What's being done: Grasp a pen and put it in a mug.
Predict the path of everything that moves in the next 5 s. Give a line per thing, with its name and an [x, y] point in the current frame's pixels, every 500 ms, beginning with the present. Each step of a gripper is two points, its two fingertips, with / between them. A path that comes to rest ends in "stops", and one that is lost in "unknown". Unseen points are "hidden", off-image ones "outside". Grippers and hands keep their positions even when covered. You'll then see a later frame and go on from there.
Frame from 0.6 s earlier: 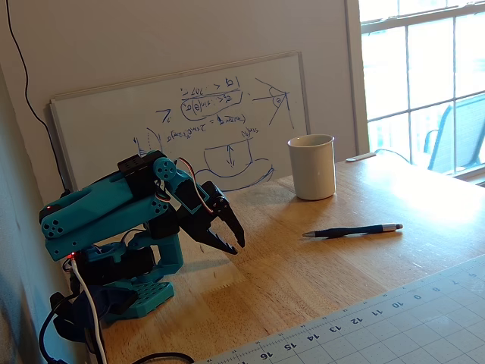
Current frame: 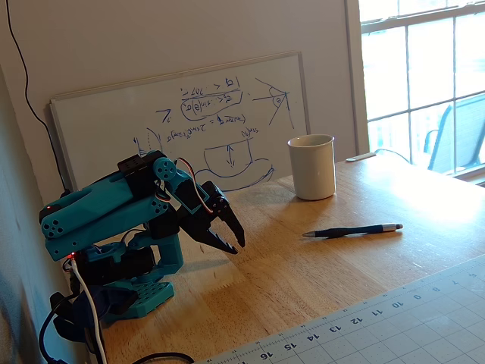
black and silver pen: [353, 231] [353, 231] [353, 231] [353, 231] [353, 231] [353, 231] [353, 230] [354, 216] [356, 192] [330, 133] [308, 109]
gripper: [237, 254]/[241, 251] [242, 240]/[246, 237] [260, 206]/[264, 205] [291, 189]/[302, 193] [328, 191]/[347, 205] [353, 217]/[370, 234] [349, 229]/[366, 247] [350, 228]/[355, 233] [355, 209]/[357, 211] [337, 110]/[340, 110] [308, 118]/[310, 114]

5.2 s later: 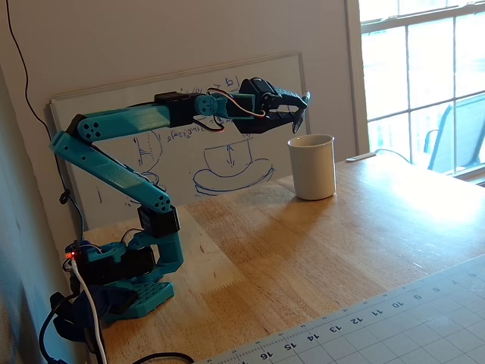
black and silver pen: [302, 112] [298, 98] [285, 94] [284, 94] [291, 110] [297, 141] [299, 154] stops
gripper: [304, 113]/[306, 109] [302, 98]/[301, 94] [290, 100]/[287, 99] [286, 90]/[283, 90] [299, 113]/[296, 112] [302, 122]/[292, 121] [304, 120]/[291, 114] [309, 82]/[305, 63] [300, 120]/[301, 99] [264, 177]/[271, 160] [244, 219]/[247, 215]

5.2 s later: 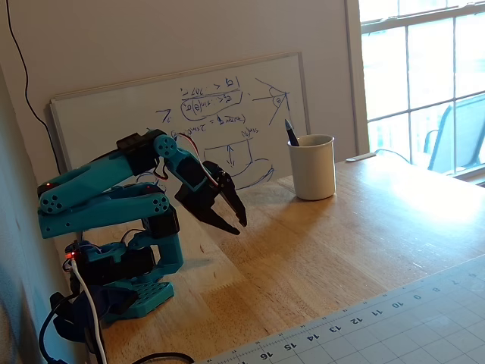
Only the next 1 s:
gripper: [241, 233]/[244, 229] [239, 251]/[243, 247] [240, 249]/[244, 245]

